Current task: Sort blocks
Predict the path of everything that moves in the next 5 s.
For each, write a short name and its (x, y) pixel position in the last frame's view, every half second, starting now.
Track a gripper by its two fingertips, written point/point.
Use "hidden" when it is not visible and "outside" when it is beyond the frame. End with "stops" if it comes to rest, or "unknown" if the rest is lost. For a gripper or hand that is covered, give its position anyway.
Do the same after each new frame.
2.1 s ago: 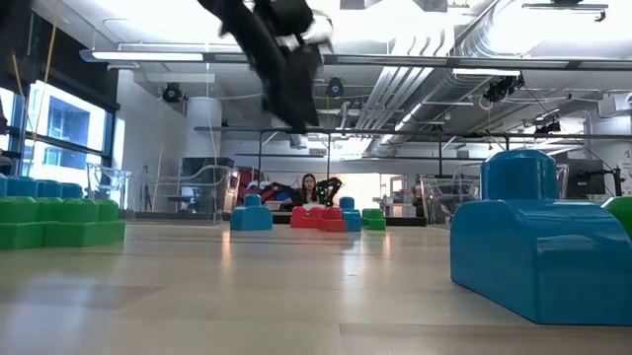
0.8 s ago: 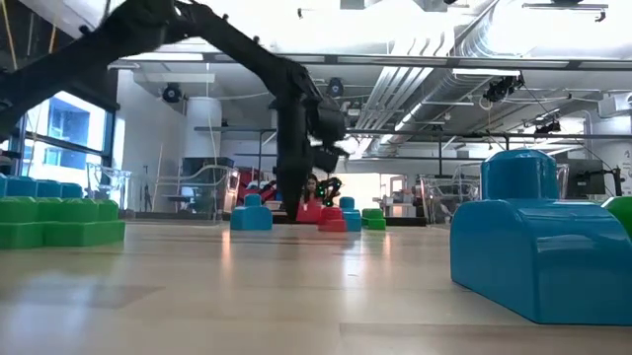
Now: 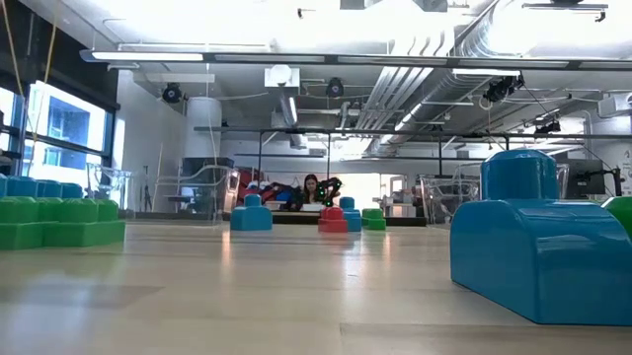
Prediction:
robot's left gripper: outside (326, 9)/(326, 3) outside outside (287, 2)/outside outside (301, 8)/outside (289, 14)/outside (251, 51)/outside (240, 4)/outside (237, 6)/outside
robot's right gripper: outside outside outside outside outside outside outside outside (324, 120)/(347, 132) (324, 199)/(346, 196) (330, 219)/(350, 216)

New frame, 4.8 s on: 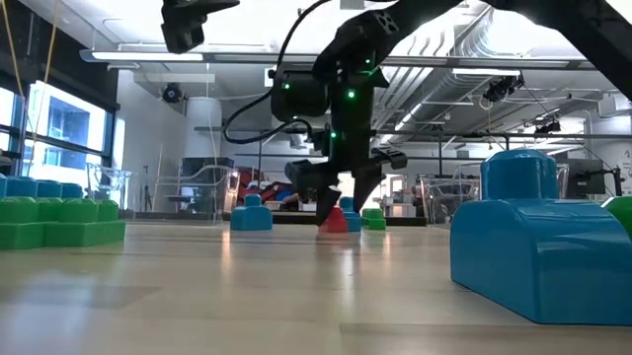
red block: hidden hidden hidden hidden hidden hidden hidden hidden hidden (5, 222) (24, 193)
long blue block: (28, 209) (28, 209) (28, 209) (28, 209) (28, 209) (28, 209) (28, 209) (28, 209) (45, 211) (69, 213) (75, 213)
green block: (24, 224) (24, 224) (24, 224) (24, 224) (24, 224) (24, 224) (24, 224) (24, 224) (61, 225) (108, 226) (110, 226)
green block: (86, 224) (86, 224) (86, 224) (86, 224) (86, 224) (86, 224) (86, 224) (86, 224) (116, 224) (154, 225) (159, 225)
robot's left gripper: (239, 3)/outside (235, 5)/outside (243, 4)/outside (258, 31)/outside (288, 62)/(286, 12) (285, 34)/outside (30, 66)/outside outside outside/(2, 184) outside/(36, 196) outside
robot's right gripper: (334, 216)/(354, 211) (324, 227)/(344, 226) (334, 212)/(336, 212) (502, 39)/(502, 39) outside outside outside/(483, 29) (441, 28)/(440, 59) stops

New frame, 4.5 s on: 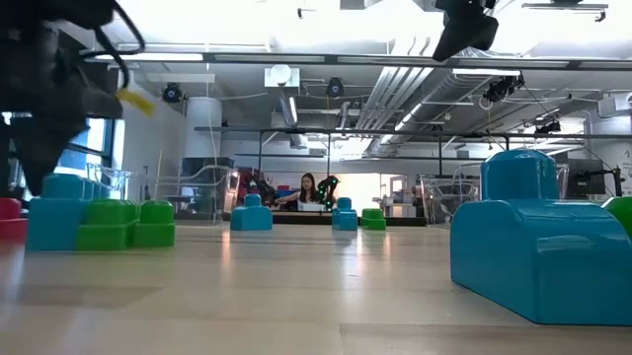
red block: (5, 222) (24, 193) (44, 164) (92, 111) (210, 0) hidden hidden hidden hidden hidden hidden
long blue block: (69, 213) (75, 213) (80, 213) stops
green block: (154, 225) (159, 225) (164, 225) stops
robot's left gripper: outside/(36, 196) outside outside/(5, 235) (95, 117)/(107, 109) outside outside outside outside outside (245, 11)/outside (237, 31)/outside
robot's right gripper: (439, 31)/(437, 61) (439, 31)/(436, 61) (432, 36)/(432, 64) outside/(441, 29) outside outside outside outside outside outside outside

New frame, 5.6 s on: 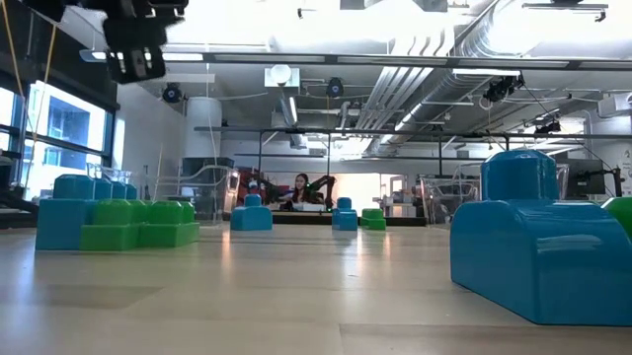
red two-stud block: hidden hidden hidden hidden (22, 238) (39, 237) (47, 237) (47, 237) (48, 236) (50, 234) (52, 234)
robot's left gripper: (179, 17)/outside outside outside outside outside (79, 141)/(79, 141) (46, 134)/(27, 113) (73, 194)/(23, 157) (46, 269)/(3, 264) outside (44, 268)/outside
robot's right gripper: outside (626, 38)/(608, 88) (536, 49)/(527, 91) (535, 51)/(525, 92) (532, 51)/(523, 92) (519, 56)/(514, 94) (516, 64)/(511, 98) (507, 73)/(505, 103) (505, 75)/(503, 103) (503, 75)/(502, 103) (497, 76)/(497, 103)

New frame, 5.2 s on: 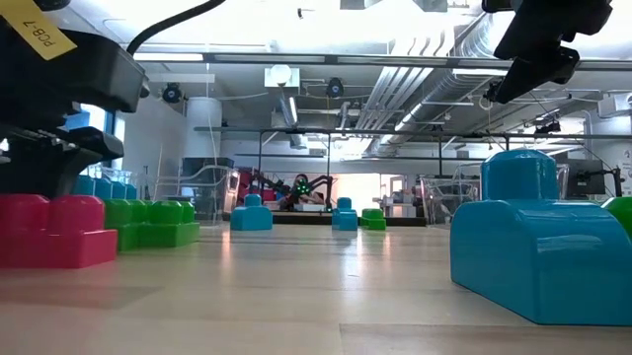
red two-stud block: (53, 234) (107, 154) (215, 59) (317, 3) (330, 6) (344, 9) hidden hidden hidden hidden hidden
robot's left gripper: (61, 264)/(7, 277) (45, 254)/(12, 257) (270, 7)/outside (338, 25)/(338, 13) (341, 35)/(342, 26) (345, 34)/(345, 25) (313, 46)/(310, 26) (270, 71)/(271, 44) (279, 29)/outside outside outside
robot's right gripper: (497, 76)/(497, 103) (490, 67)/(493, 97) outside outside/(356, 7) outside/(357, 18) (355, 9)/(356, 16) (369, 9)/(369, 10) outside outside outside (319, 134)/(341, 154)

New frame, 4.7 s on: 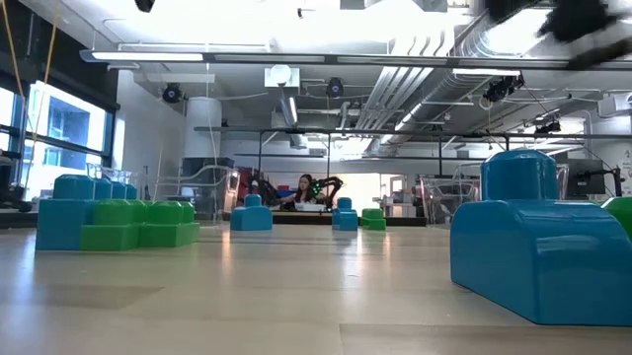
small blue block: (345, 215) (345, 215) (345, 215) (368, 172) (443, 149) hidden hidden hidden hidden (519, 221) (519, 221)
rounded blue block: (541, 245) (541, 245) (541, 245) (541, 245) (541, 245) (541, 245) (541, 245) (506, 243) (447, 239) (388, 236) (371, 235)
robot's left gripper: outside (214, 2)/outside (238, 14)/outside (238, 12)/outside (237, 24)/(240, 1) (252, 47)/(257, 25) outside outside outside outside outside
robot's right gripper: outside/(512, 47) (330, 167)/(351, 171) (340, 207)/(361, 208) (348, 217)/(350, 217) (458, 144)/(458, 144) (514, 161)/(526, 159) (414, 97)/(426, 116) (469, 29)/(469, 33) (550, 123)/(550, 123) (406, 161)/(406, 161) (352, 74)/(353, 74)

